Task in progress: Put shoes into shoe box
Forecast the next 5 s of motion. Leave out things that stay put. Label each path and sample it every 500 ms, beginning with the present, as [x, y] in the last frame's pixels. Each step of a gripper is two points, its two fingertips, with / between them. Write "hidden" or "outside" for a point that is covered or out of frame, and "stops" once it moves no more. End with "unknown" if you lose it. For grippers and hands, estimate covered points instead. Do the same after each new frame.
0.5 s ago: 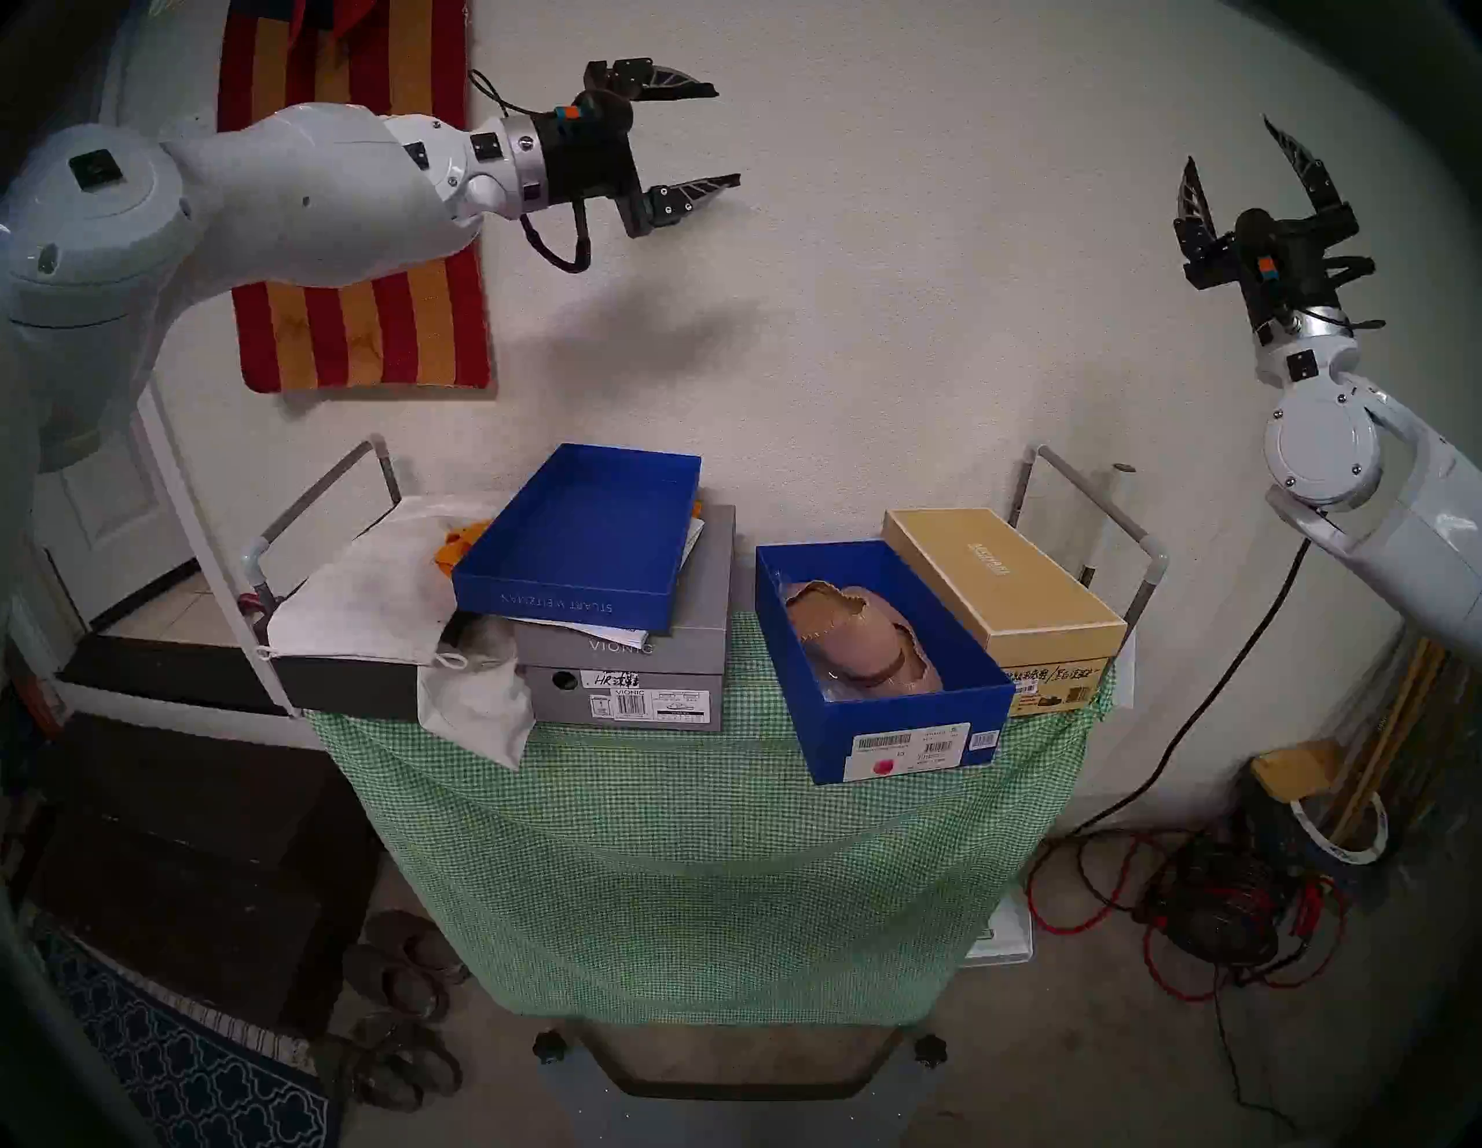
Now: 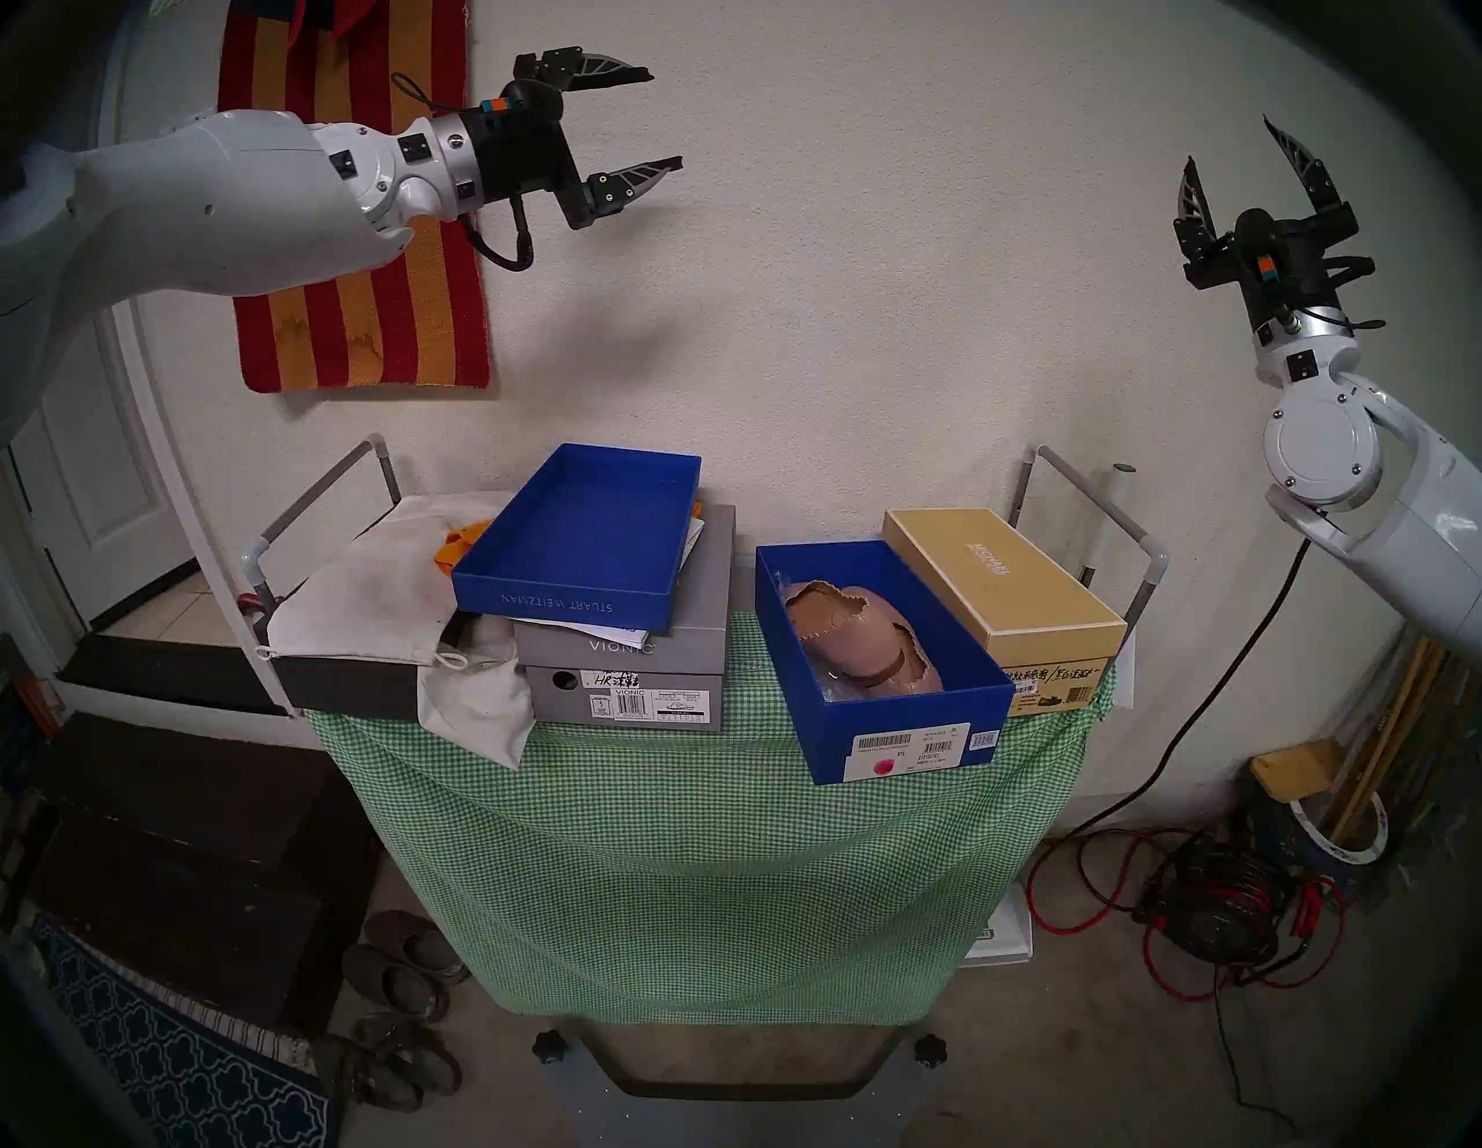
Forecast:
robot's left gripper: [648, 60]/[677, 141] [613, 56]/[643, 141] [599, 41]/[631, 126] [597, 36]/[630, 121] [596, 34]/[629, 119] [595, 33]/[629, 118] [593, 31]/[627, 117] stops
robot's right gripper: outside/[1197, 168] outside/[1189, 166] [1181, 190]/[1089, 243] [1076, 432]/[999, 496] [1069, 534]/[998, 595] [1101, 551]/[1021, 607] [1088, 633]/[1012, 689] [1080, 712]/[1009, 770] [1104, 712]/[1018, 771] [1100, 730]/[1008, 793] [1040, 717]/[955, 786]

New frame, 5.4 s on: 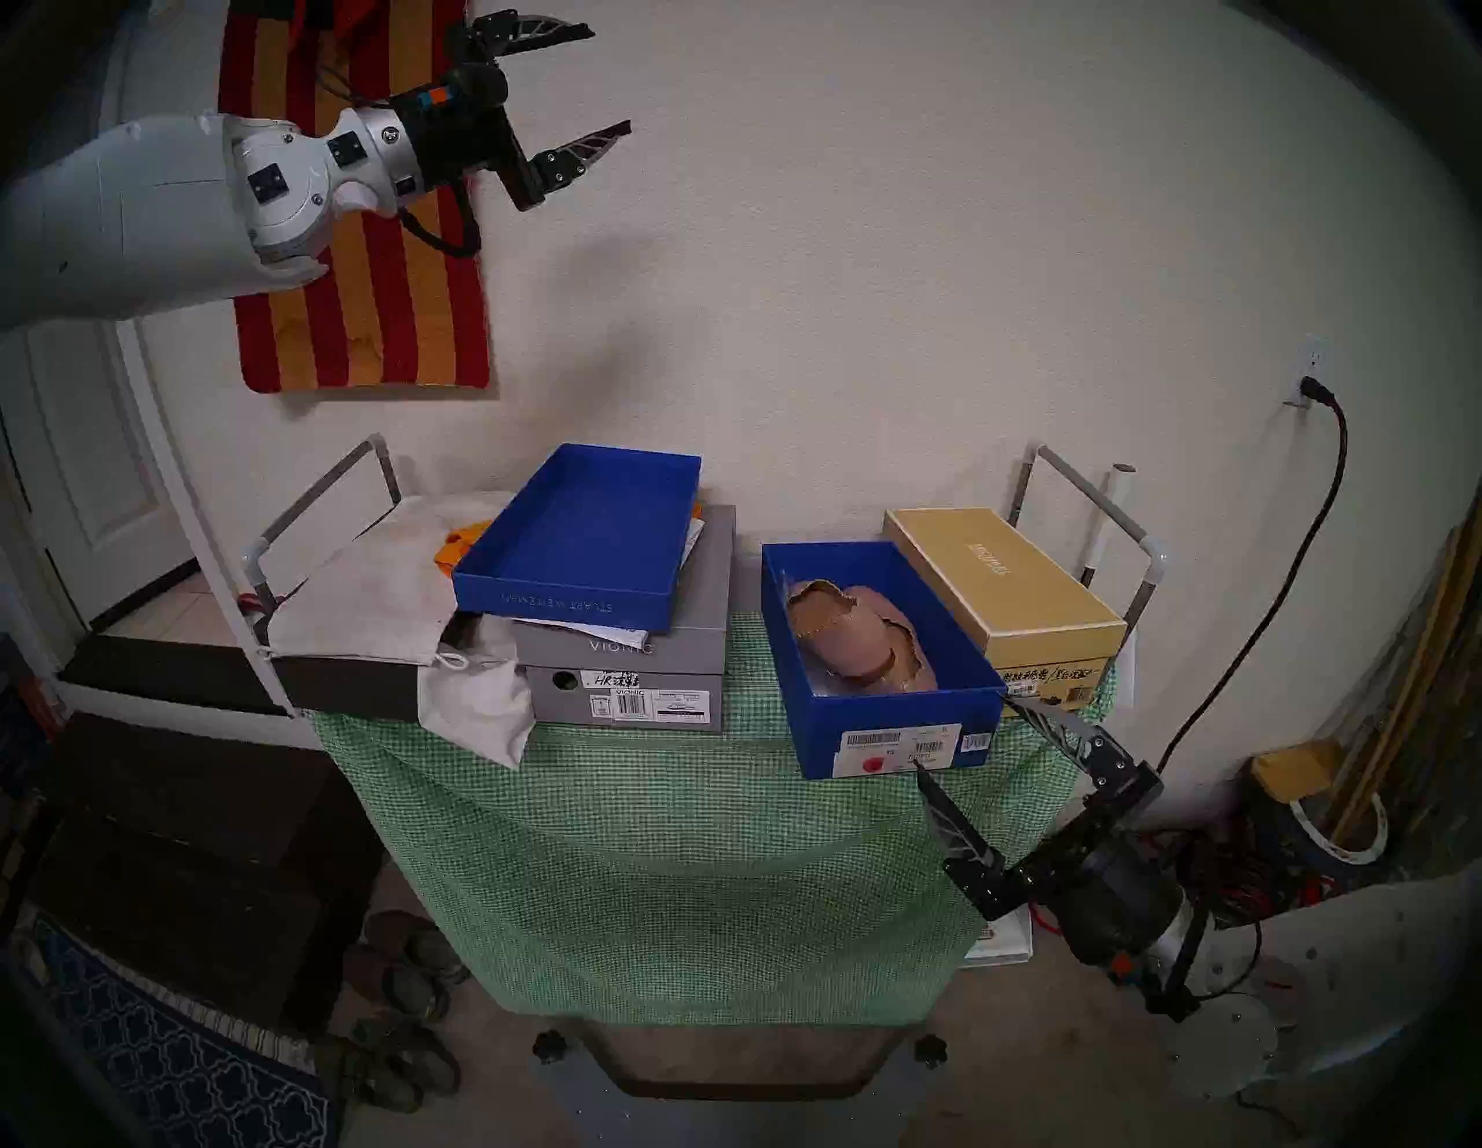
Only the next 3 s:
blue shoe box with shoes: [878, 657] [878, 657] [859, 639] [850, 625] stops
robot's right gripper: [1003, 693]/[924, 764] [988, 691]/[917, 755] [936, 668]/[874, 729] [912, 657]/[852, 717] [932, 579]/[856, 647] [1154, 349]/[1031, 399] [1241, 295]/[1131, 327]

